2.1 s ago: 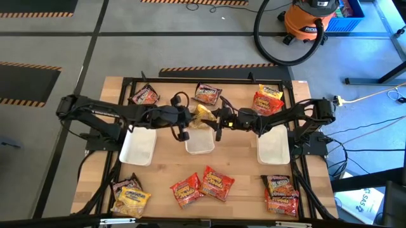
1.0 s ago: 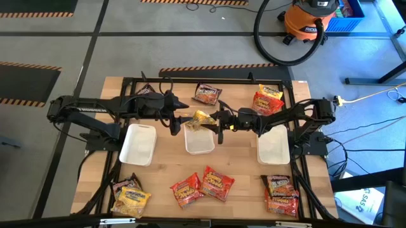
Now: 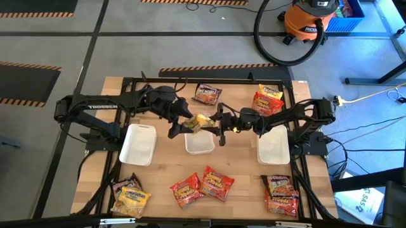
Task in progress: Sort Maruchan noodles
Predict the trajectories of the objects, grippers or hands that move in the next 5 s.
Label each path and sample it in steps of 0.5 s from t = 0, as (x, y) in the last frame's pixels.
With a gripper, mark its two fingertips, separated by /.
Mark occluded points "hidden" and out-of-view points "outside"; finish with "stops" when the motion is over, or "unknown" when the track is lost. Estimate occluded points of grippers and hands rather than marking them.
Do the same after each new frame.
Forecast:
robot's left gripper: (195, 121)/(193, 133) (197, 117)/(197, 129) (197, 119)/(197, 125) (194, 119)/(194, 124) (194, 122)/(195, 128) (196, 126)/(196, 131) (197, 124)/(198, 129) (197, 125)/(197, 130) (196, 127)/(196, 132) (195, 121)/(195, 129) (196, 117)/(196, 125)
robot's right gripper: (201, 125)/(201, 120) (199, 125)/(199, 119) (199, 125)/(199, 119) (204, 130)/(204, 117) (222, 134)/(222, 123) (227, 131)/(229, 121) stops

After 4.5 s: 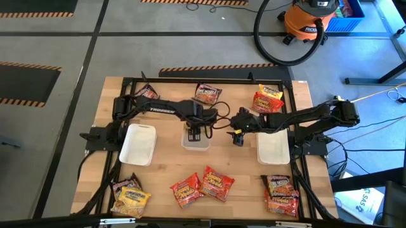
robot's left gripper: (195, 121)/(195, 129) (196, 117)/(196, 125) (194, 115)/(195, 124) (178, 116)/(180, 125) (172, 124)/(174, 133) (172, 156)/(172, 162) (140, 179)/(144, 185) (131, 182)/(135, 189) (131, 184)/(135, 191) (129, 191)/(133, 197) (127, 193)/(131, 200)

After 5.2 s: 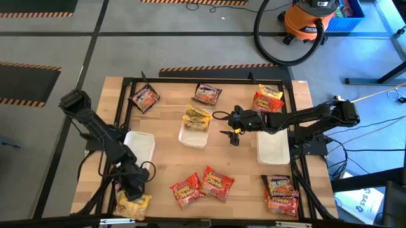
yellow noodle packet: (133, 205) (138, 204) (144, 203) (150, 202) (150, 202) (152, 200) (151, 203) (153, 197) (154, 191) (162, 173) (178, 153)
robot's left gripper: (128, 194)/(131, 201) (129, 196)/(132, 203) (141, 195)/(144, 201) (161, 179)/(161, 186) (157, 190)/(157, 197) (158, 185)/(158, 192) (151, 189)/(150, 197) (153, 194)/(153, 195) (152, 187)/(152, 187) (161, 165)/(161, 165) (175, 146)/(175, 146)
robot's right gripper: (220, 131)/(221, 120) (220, 131)/(221, 120) (220, 131)/(221, 120) (220, 131)/(221, 120) (220, 131)/(221, 120) (220, 131)/(221, 120) (219, 132)/(221, 121) (218, 132)/(220, 122) (217, 132)/(219, 121) (213, 134)/(214, 122) (212, 133)/(213, 122)

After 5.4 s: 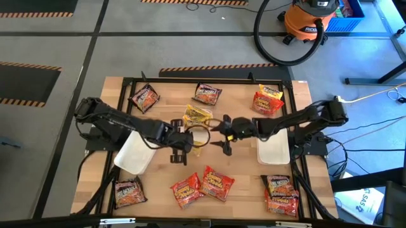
yellow noodle packet: (193, 146) (199, 146) (201, 145) (202, 144) (203, 143) (203, 142) (203, 141) (201, 139) (200, 138) (198, 132) (197, 125)
robot's left gripper: (186, 142)/(186, 142) (192, 141)/(192, 141) (196, 140)/(196, 140) (200, 140)/(200, 140) (200, 140)/(200, 144) (204, 132)/(205, 144) (203, 133)/(204, 145) (202, 136)/(202, 147) (201, 140)/(201, 145) (199, 136)/(199, 141) (194, 122)/(194, 127)
robot's right gripper: (210, 143)/(210, 132) (209, 150)/(209, 139) (204, 153)/(203, 142) (201, 151)/(201, 144) (202, 149)/(202, 145) (203, 148)/(202, 144) (202, 147)/(201, 143) (201, 147)/(201, 142) (201, 147)/(201, 141) (205, 149)/(204, 139) (220, 139)/(220, 128)

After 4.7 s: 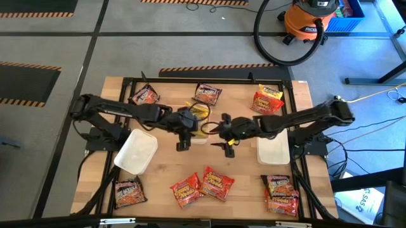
yellow noodle packet: (197, 129) (198, 123) (199, 116) (199, 116) (199, 117) (198, 118) (198, 118) stops
robot's left gripper: (194, 130)/(195, 135) (195, 120)/(195, 125) (197, 120)/(197, 125) (197, 121)/(197, 126) (197, 121)/(197, 126) (197, 124)/(197, 128) (198, 121)/(198, 128) (197, 112)/(197, 119) (198, 113)/(198, 121) (195, 111)/(196, 119) (191, 110)/(192, 118)
robot's right gripper: (211, 145)/(210, 134) (225, 134)/(226, 123) (226, 135)/(227, 124) (226, 135)/(227, 124) (226, 135)/(227, 125) (226, 135)/(227, 125) (226, 136)/(226, 125) (226, 136)/(226, 126) (225, 136)/(226, 126) (227, 115)/(231, 106) (252, 81)/(260, 76)

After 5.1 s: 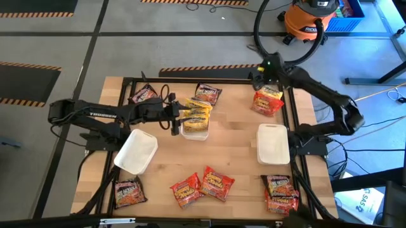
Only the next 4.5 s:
yellow noodle packet: (269, 96) (269, 96) (268, 96) (265, 95) (263, 95) (261, 95) (251, 98) (237, 107) (230, 121) (229, 129)
red noodle packet: (267, 104) (267, 104) (267, 104) (265, 104) (264, 105) (262, 105) (258, 108) (254, 112) (253, 116) (254, 118)
robot's left gripper: (191, 110)/(192, 118) (191, 110)/(192, 118) (191, 110)/(192, 118) (191, 110)/(192, 118) (191, 110)/(192, 118) (190, 111)/(191, 119) (190, 111)/(191, 119) (190, 111)/(191, 119) (191, 116)/(192, 124) (194, 132)/(194, 140)
robot's right gripper: (257, 80)/(265, 75) (269, 91)/(270, 90) (267, 95)/(267, 95) (257, 91)/(257, 91) (249, 93)/(249, 93) (263, 93)/(263, 93) (247, 96)/(247, 96) (235, 106)/(235, 106) (228, 122)/(228, 122) (233, 121)/(233, 121)

